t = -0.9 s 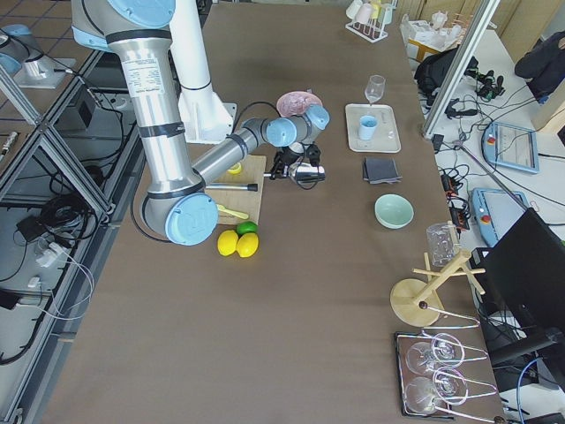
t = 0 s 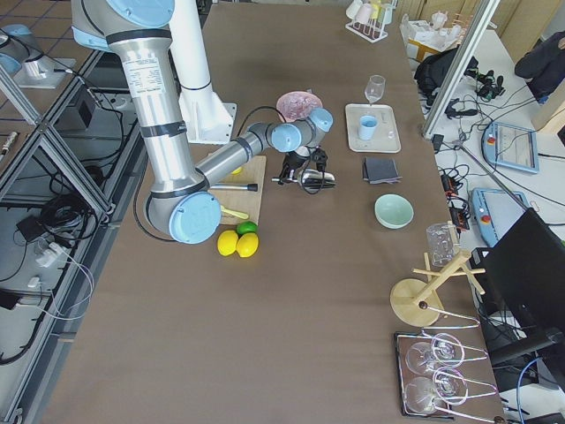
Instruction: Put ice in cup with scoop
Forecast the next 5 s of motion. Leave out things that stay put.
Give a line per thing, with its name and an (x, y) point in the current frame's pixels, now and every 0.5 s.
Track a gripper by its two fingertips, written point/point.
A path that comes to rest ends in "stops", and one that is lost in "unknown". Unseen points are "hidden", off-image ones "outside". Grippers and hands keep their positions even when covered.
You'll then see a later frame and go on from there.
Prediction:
robot's right gripper: (280, 179)/(279, 183) (283, 182)/(283, 186) (285, 185)/(285, 189) (285, 183)/(285, 190) (287, 173)/(287, 190) (289, 166)/(290, 185) (296, 177)/(298, 197) (296, 222)/(301, 245) (292, 276)/(296, 305) (288, 287)/(289, 320) (293, 275)/(294, 308)

